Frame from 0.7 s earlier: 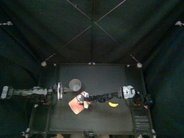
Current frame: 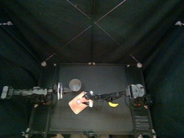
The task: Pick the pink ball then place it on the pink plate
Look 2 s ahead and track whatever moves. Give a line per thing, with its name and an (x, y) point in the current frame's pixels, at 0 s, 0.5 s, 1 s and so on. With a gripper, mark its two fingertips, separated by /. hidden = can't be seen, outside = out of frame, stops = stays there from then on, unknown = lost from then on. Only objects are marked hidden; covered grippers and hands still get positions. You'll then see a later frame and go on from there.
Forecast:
right gripper: (81, 103)/(82, 97) (95, 97)/(96, 90) (104, 94)/(105, 88) (108, 94)/(108, 89) (108, 94)/(108, 89)

